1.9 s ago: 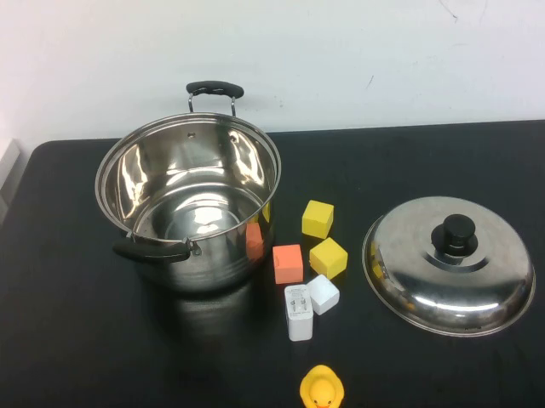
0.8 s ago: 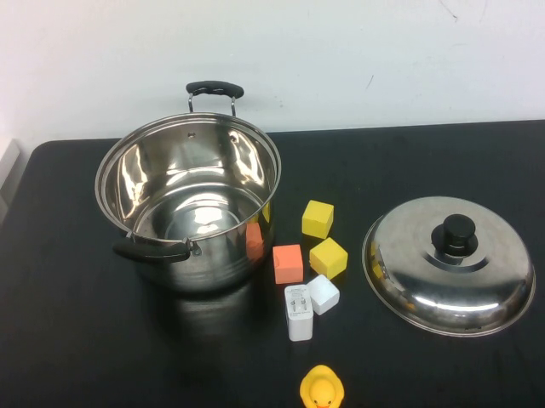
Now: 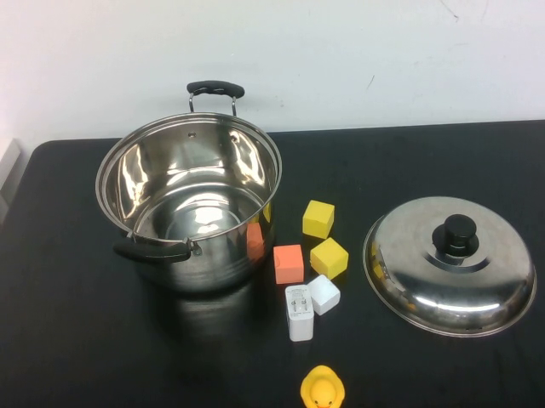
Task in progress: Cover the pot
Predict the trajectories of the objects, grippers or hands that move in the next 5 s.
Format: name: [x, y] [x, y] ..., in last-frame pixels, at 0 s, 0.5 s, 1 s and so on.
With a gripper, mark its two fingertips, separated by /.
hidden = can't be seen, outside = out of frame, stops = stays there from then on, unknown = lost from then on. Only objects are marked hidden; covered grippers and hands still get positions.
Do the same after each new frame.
steel lid with black knob: [449, 265] [449, 265] [449, 265] [449, 265] [437, 254] [381, 196] [324, 138] [255, 116] [187, 146] [192, 165] [196, 168]
robot's right gripper: outside outside outside [455, 183]/[501, 172] [432, 243]/[473, 228] [449, 225]/[473, 217] [403, 107]/[428, 92] [211, 67]/[234, 49] [163, 102]/[184, 88] [166, 129]/[186, 114] [169, 130]/[188, 115]

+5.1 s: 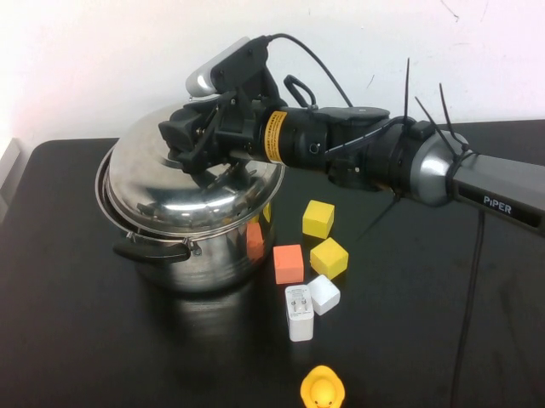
steel lid with black knob: [197, 168] [191, 169] [187, 172] [183, 167] [177, 167] [187, 174] stops
robot's right gripper: [169, 130]/[188, 115] [165, 131]/[184, 116] [159, 135]/[179, 119] [157, 132]/[178, 117] [156, 138]/[176, 123] [163, 141]/[183, 127] [147, 71]/[181, 49] [281, 19]/[282, 19] outside outside outside

